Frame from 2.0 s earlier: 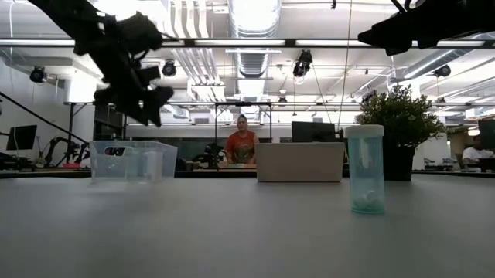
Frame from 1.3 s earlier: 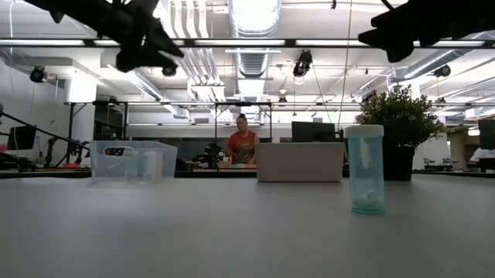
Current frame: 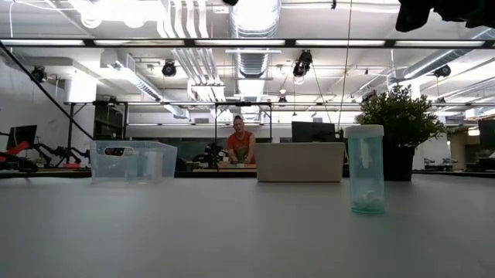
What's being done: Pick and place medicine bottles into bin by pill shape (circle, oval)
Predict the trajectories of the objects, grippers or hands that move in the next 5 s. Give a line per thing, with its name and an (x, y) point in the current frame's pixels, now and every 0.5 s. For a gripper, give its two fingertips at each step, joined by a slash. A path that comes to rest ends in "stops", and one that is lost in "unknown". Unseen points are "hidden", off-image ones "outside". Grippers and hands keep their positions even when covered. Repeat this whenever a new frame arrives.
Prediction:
teal medicine bottle with white cap: (366, 169) (366, 169) (366, 169) (366, 169) (366, 169) (366, 169) (367, 173) (370, 183) (372, 193) (373, 197) (372, 197)
robot's left gripper: outside outside (336, 6)/outside (340, 49)/(361, 27) (342, 97)/(380, 80) (347, 129)/(378, 126) (353, 129)/(371, 127) (358, 131)/(367, 130) (359, 129)/(366, 124) (348, 112)/(348, 112) (265, 36)/(265, 36)
robot's right gripper: outside outside outside outside outside outside outside outside outside outside outside/(372, 28)

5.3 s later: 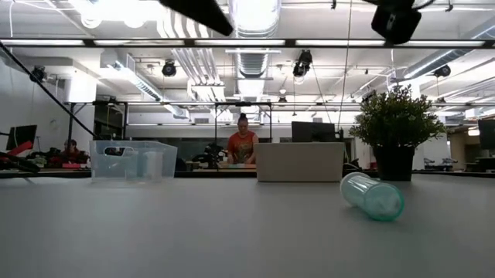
teal medicine bottle with white cap: (372, 197) (373, 197) (372, 197) (363, 197) (370, 197) (344, 114) (321, 86) (298, 58) (279, 51) (261, 60) (245, 66)
robot's left gripper: (231, 31)/(231, 31) (191, 11)/(191, 11) outside outside outside outside outside outside (204, 8)/(204, 8) (207, 8)/(207, 8) (207, 9)/(207, 2)
robot's right gripper: outside outside/(335, 24) (393, 111)/(441, 129) (359, 184)/(407, 193) (358, 205)/(385, 208) (348, 125)/(354, 130) (293, 51)/(293, 55) (293, 53)/(291, 55) (272, 59)/(270, 62) (248, 56)/(246, 60) (241, 73)/(240, 77)

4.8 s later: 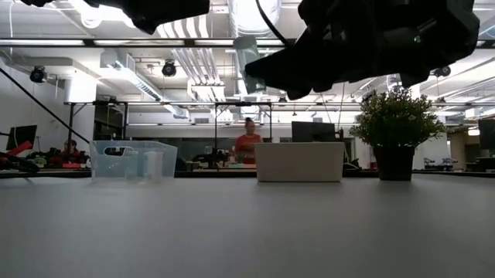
teal medicine bottle with white cap: (250, 65) (238, 68) (231, 66) (229, 61) (229, 61) (230, 60) (215, 68) (185, 89) (159, 118) (144, 139) (146, 150)
robot's left gripper: (207, 8)/(207, 5) (207, 8)/outside (219, 24)/(220, 13) (232, 30)/(230, 15) (235, 42)/(234, 30) (234, 41)/(234, 33) (223, 52)/(224, 47) (191, 77)/(194, 77) (152, 105)/(157, 105) (142, 123)/(148, 123) (152, 129)/(157, 129)
robot's right gripper: (244, 70)/(243, 73) (237, 76)/(235, 79) (222, 64)/(221, 68) (222, 67)/(221, 71) (222, 66)/(221, 71) (222, 65)/(221, 71) (241, 59)/(238, 69) (280, 76)/(278, 81) (305, 83)/(304, 87) stops

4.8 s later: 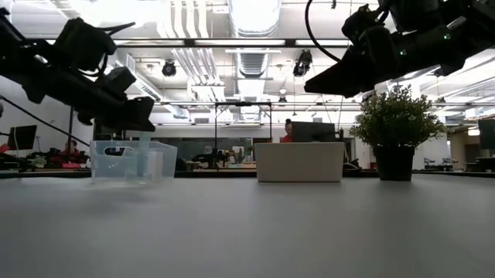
teal medicine bottle with white cap: (145, 143) (147, 160) (148, 164) stops
robot's left gripper: (145, 126)/(151, 126) (153, 139)/(157, 138) (155, 141)/(157, 142) (155, 146)/(158, 146) (153, 148)/(156, 149) (153, 142)/(157, 142) (172, 72)/(173, 68) (163, 15)/(160, 9) (123, 25)/(123, 25) (125, 59)/(125, 59) (126, 63)/(126, 63)
robot's right gripper: (304, 86)/(303, 89) (304, 86)/(303, 89) (304, 86)/(303, 89) (304, 86)/(303, 89) (304, 87)/(303, 89) (304, 86)/(303, 89) (331, 51)/(328, 54) (362, 40)/(357, 44) (380, 47)/(375, 51) (385, 66)/(379, 69) (385, 66)/(379, 70)

